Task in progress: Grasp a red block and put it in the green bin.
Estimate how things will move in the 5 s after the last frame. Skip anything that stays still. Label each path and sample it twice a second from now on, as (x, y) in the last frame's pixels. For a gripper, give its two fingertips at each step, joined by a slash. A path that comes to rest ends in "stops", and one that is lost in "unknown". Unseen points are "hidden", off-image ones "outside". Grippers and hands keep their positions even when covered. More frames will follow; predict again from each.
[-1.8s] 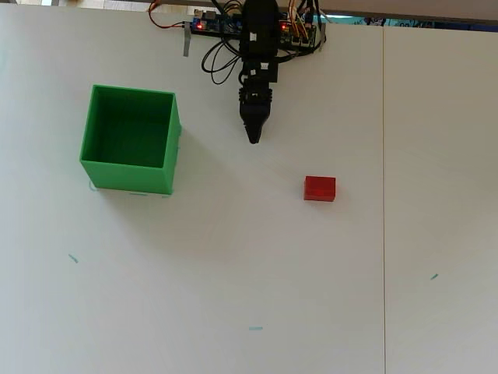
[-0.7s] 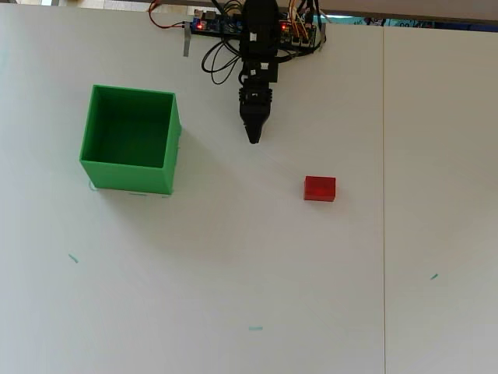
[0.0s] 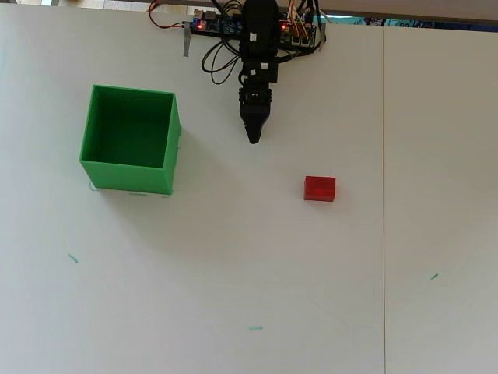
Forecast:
black gripper: (254, 143)/(254, 140) (254, 143)/(254, 140) (254, 156)/(255, 153) (271, 159)/(271, 154) (283, 162)/(282, 155) (282, 173)/(281, 162) (307, 180)/(305, 164) (337, 173)/(334, 157) (338, 179)/(337, 162) (335, 187)/(336, 169) (318, 203)/(321, 181)

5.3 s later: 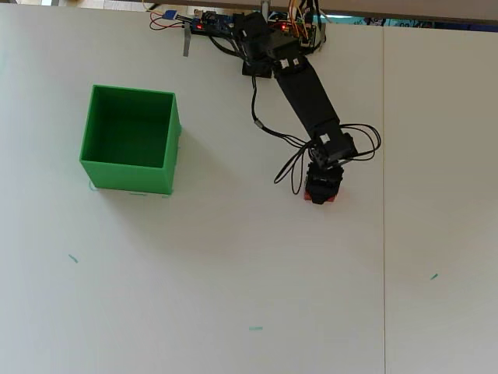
red block: (320, 189) (320, 189) (320, 189) (320, 189) (320, 191) (313, 167) (253, 101) (179, 96) (131, 92) (106, 114) (125, 156)
black gripper: (318, 203)/(321, 182) (335, 199)/(336, 178) (327, 205)/(330, 180) (324, 210)/(328, 183) (323, 206)/(326, 186) (316, 183)/(316, 163) (254, 113)/(255, 96) (178, 110)/(186, 93) (126, 105)/(137, 90) (96, 117)/(110, 103) (102, 124)/(119, 109)

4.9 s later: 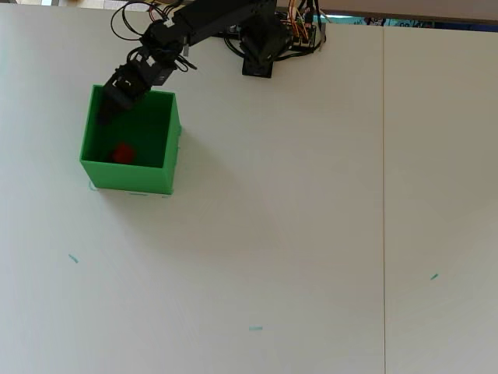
red block: (123, 154) (131, 163) stops
black gripper: (100, 123)/(117, 108) (110, 126)/(124, 112) (191, 112)/(198, 104) (254, 82)/(256, 76) (257, 114)/(266, 106) (248, 129)/(260, 116) (246, 138)/(256, 124) (245, 146)/(248, 139) stops

